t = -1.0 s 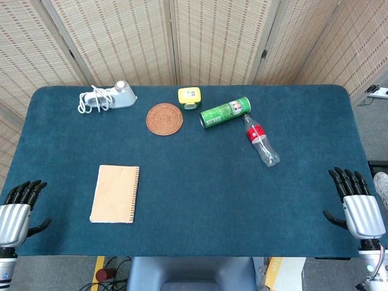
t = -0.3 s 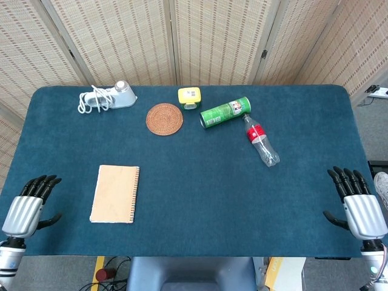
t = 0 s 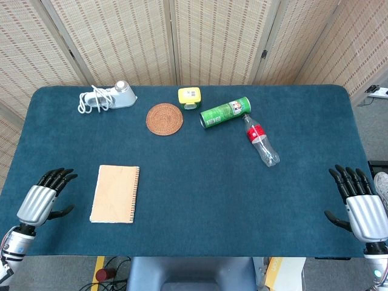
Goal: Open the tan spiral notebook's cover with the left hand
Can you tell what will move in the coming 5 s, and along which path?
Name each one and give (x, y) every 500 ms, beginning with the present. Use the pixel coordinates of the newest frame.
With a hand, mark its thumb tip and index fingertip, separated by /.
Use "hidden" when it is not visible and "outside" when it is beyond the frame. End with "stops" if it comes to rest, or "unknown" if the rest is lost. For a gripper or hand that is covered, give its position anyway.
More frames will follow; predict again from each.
tan spiral notebook: (115, 194) (115, 194) (115, 194) (115, 194) (116, 194) (122, 192) (127, 190) (133, 186) (138, 182) (140, 183) (130, 190)
left robot hand: (73, 206)/(78, 175) (87, 198)/(98, 171) (93, 199)/(109, 175) (85, 201)/(100, 175) (90, 204)/(103, 179) (101, 206)/(114, 183) (106, 205)/(118, 182) (112, 200)/(121, 177) (116, 195)/(127, 176) (123, 188)/(132, 183) (121, 185)/(126, 189)
right robot hand: (325, 211)/(329, 169) (327, 216)/(332, 173) (328, 220)/(334, 178) (326, 219)/(331, 177) (324, 219)/(330, 177) (326, 219)/(333, 176) (325, 218)/(332, 176) (328, 218)/(336, 176) stops

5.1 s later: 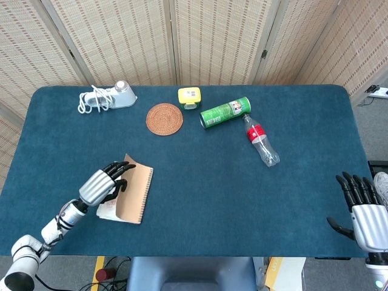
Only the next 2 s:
tan spiral notebook: (126, 192) (122, 195) (133, 195) (142, 198) (142, 198)
left robot hand: (119, 185)/(123, 190) (127, 192)/(130, 198) (162, 195)/(166, 193) (176, 200)/(188, 170) (111, 175)/(109, 142)
right robot hand: (327, 218)/(336, 176) (327, 218)/(337, 176) (330, 219)/(341, 178) (334, 219)/(346, 177) (328, 213)/(335, 172)

